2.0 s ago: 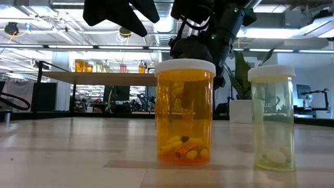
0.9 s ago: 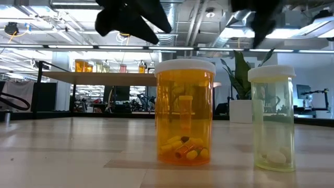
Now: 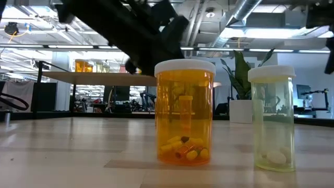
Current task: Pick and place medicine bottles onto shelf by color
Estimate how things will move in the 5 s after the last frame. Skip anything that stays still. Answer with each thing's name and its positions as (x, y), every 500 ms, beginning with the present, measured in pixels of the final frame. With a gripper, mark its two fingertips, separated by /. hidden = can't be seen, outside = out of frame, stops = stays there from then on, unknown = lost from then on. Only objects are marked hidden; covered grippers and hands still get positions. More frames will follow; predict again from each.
pink pill bottle: (186, 113) (186, 113) (187, 113) (189, 113) (196, 105) (211, 76) (203, 44) (177, 37) (150, 45) (128, 53) (127, 57)
robot's left gripper: (179, 78)/(191, 77) (183, 95)/(196, 95) (183, 104)/(196, 105) (186, 107)/(195, 107) (196, 97)/(203, 95) (207, 78)/(213, 75) (206, 42)/(211, 38) (164, 26)/(169, 23) (129, 40)/(134, 40) (127, 49)/(132, 49) (126, 54)/(132, 53)
robot's right gripper: (325, 65)/(322, 70) (332, 72)/(330, 77) (330, 71)/(328, 77) (330, 71)/(328, 77) (330, 71)/(328, 77) (330, 72)/(328, 77) (330, 71)/(328, 77) (330, 69)/(328, 76) stops

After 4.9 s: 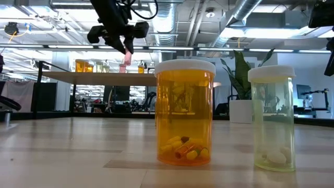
pink pill bottle: (128, 57) (125, 59) (122, 61) (120, 64) (120, 65) stops
robot's left gripper: (126, 54)/(131, 54) (123, 56)/(128, 56) (117, 58)/(122, 58) (117, 63)/(122, 63) (116, 66)/(121, 66) (118, 66)/(123, 66) (121, 67)/(126, 67) (119, 68)/(124, 67) (118, 69)/(123, 68) (117, 69)/(125, 69) (118, 64)/(127, 64)

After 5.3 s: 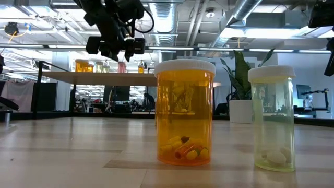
robot's left gripper: (119, 61)/(128, 61) (117, 53)/(126, 53) (120, 37)/(129, 34) (139, 24)/(147, 20) (130, 43)/(135, 36) (146, 79)/(156, 74) (155, 102)/(168, 100) (157, 108)/(169, 108) (160, 108)/(167, 108) (164, 101)/(170, 100) (164, 105)/(170, 104)

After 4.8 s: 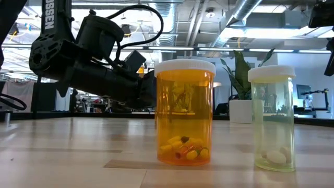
small orange pill bottle: (160, 116) (160, 116) hidden (153, 53) (149, 58) (144, 65) (140, 66) stops
robot's left gripper: (164, 105)/(170, 104) (164, 105)/(170, 104) (166, 97)/(171, 96) (162, 53)/(166, 50) (149, 52)/(153, 50) (145, 59)/(149, 57) (140, 64)/(145, 63) (140, 66)/(145, 65) stops

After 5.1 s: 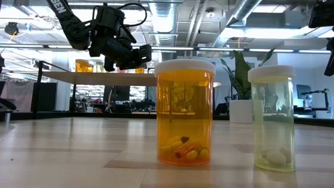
robot's left gripper: (139, 69)/(144, 68) (139, 71)/(144, 70) (137, 70)/(145, 68) (137, 69)/(146, 66) (137, 64)/(146, 62) (138, 42)/(147, 40) (147, 7)/(153, 2) outside outside outside (165, 33)/outside

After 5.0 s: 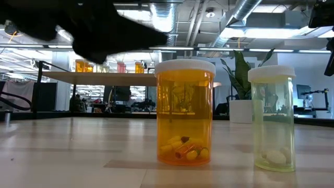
large orange pill bottle: (185, 112) (191, 111) (193, 112) (192, 66) (191, 20) (161, 11) (111, 27) (76, 48) (70, 59) (71, 62) (72, 62)
robot's left gripper: (165, 33)/outside (194, 82)/(208, 65) (203, 105)/(217, 102) (211, 97)/(219, 94) (209, 33)/(220, 23) outside (107, 24)/(114, 21) (76, 46)/(84, 45) (69, 57)/(78, 58) (69, 61)/(78, 62) (70, 63)/(79, 64)

